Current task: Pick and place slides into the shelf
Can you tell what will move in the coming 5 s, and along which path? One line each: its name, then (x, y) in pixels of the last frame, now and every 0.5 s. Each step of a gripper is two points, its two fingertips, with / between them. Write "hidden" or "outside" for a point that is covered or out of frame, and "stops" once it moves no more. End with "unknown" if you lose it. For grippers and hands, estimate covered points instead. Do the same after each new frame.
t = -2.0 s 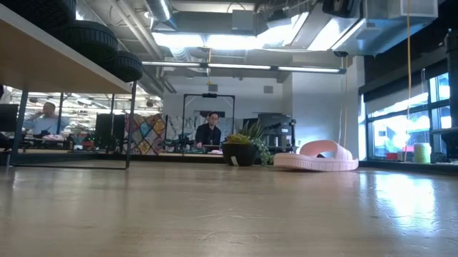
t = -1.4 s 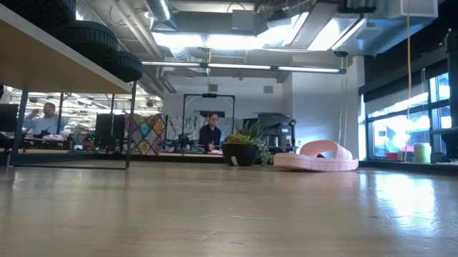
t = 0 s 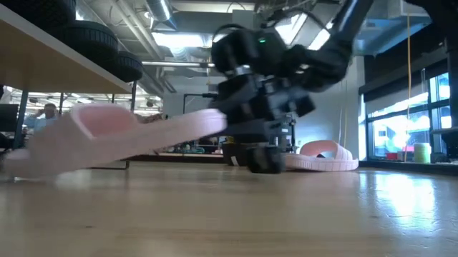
pink slide sandal: (111, 138) (56, 123) (45, 126) (45, 133) (45, 140) (47, 141) (47, 142) (52, 147) (56, 150) stops
black robot gripper: (195, 117)/(198, 138) (122, 115)/(119, 134) (105, 119)/(100, 139) (100, 120)/(103, 142) (96, 119)/(107, 144) (94, 116)/(107, 147) (95, 119)/(108, 149) (109, 134)/(123, 160) (118, 145)/(133, 167) (117, 149)/(135, 170) (117, 153)/(137, 172)

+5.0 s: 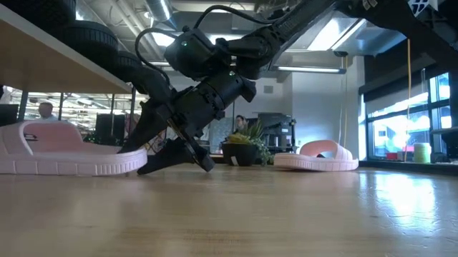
pink slide sandal: (57, 152) (53, 153) (56, 153) (54, 153) (52, 153) (50, 153) (47, 153) (45, 153) stops
black robot gripper: (117, 153)/(137, 172) (127, 158)/(144, 170) (131, 158)/(150, 168) (129, 158)/(149, 169) (128, 158)/(148, 169) (127, 158)/(147, 170) (126, 157)/(145, 169) (126, 151)/(147, 162) (146, 147)/(161, 153) (158, 148)/(166, 150) (146, 153)/(149, 155)

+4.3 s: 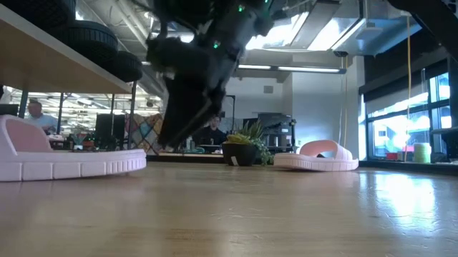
pink slide sandal: (44, 153) (44, 153) (37, 153) (32, 154) stops
black robot gripper: (160, 146)/(172, 148) (154, 151)/(157, 153) (133, 156)/(137, 158) (120, 144)/(130, 146) (143, 116)/(156, 121) (208, 78)/(215, 83) (273, 114)/(276, 116) (288, 145)/(290, 145) (288, 157)/(291, 154) (292, 168)/(298, 164) (284, 161)/(291, 157)

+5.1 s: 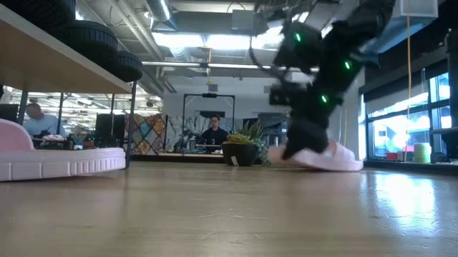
pink slide sandal: (316, 155) (264, 86) (211, 17) hidden hidden hidden hidden hidden hidden hidden hidden

